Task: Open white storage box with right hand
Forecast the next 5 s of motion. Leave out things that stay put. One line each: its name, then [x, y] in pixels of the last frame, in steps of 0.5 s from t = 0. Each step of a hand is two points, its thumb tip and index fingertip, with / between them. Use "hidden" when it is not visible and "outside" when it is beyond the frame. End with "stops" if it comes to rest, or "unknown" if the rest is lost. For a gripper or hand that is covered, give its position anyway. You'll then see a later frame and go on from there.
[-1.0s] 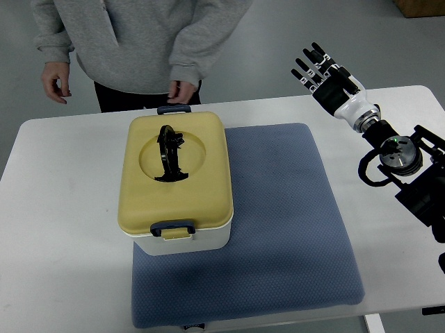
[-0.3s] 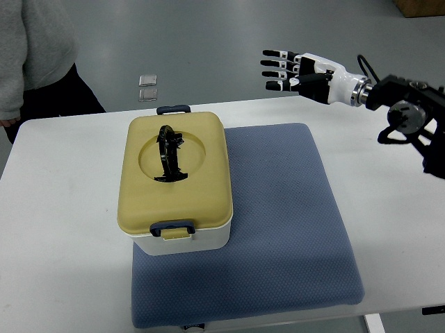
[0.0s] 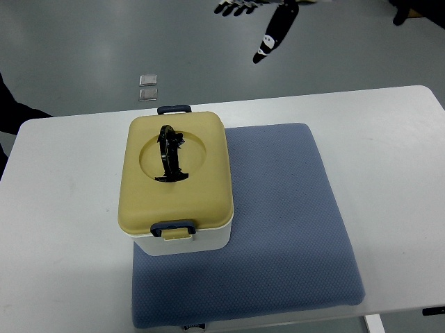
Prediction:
yellow lid with black handle: [176, 171] [176, 171] [176, 171] [176, 171] [176, 171] [177, 171] [195, 164] [252, 117] [308, 70] [356, 65] [346, 130]
white and black robot hand: [255, 61]/[224, 15] [199, 105]/[131, 68] [201, 132]/[136, 101] [206, 151]/[144, 123] [196, 171]/[133, 147] [192, 167]/[142, 154] [194, 143]/[176, 150] [253, 90]/[246, 96] [312, 36]/[316, 42] [360, 31]/[370, 36] [351, 104]/[341, 106]

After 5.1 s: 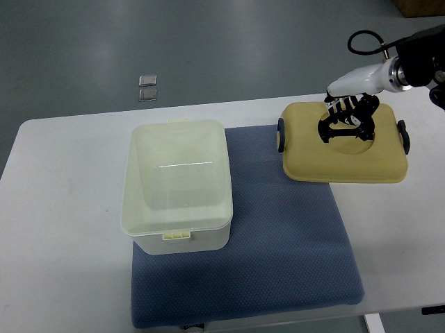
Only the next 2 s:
yellow lid with black handle: [344, 143] [289, 162] [278, 174] [280, 178] [280, 178]
white and black robot hand: [349, 119]/[334, 120] [302, 142]/[287, 140] [285, 144]/[261, 128] [296, 98]/[266, 62] [309, 49]/[290, 16]

